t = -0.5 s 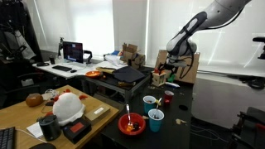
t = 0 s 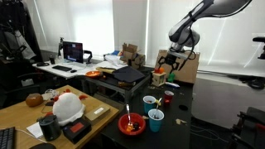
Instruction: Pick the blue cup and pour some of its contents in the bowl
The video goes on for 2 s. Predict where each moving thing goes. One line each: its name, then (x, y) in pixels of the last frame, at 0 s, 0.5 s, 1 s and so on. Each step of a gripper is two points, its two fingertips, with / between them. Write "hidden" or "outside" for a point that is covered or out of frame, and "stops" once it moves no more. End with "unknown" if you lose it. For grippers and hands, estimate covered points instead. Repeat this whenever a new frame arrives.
gripper: (170, 74)/(160, 69) (170, 73)/(159, 69) (174, 68)/(163, 65) (182, 59)/(171, 58) (182, 58)/(173, 59)

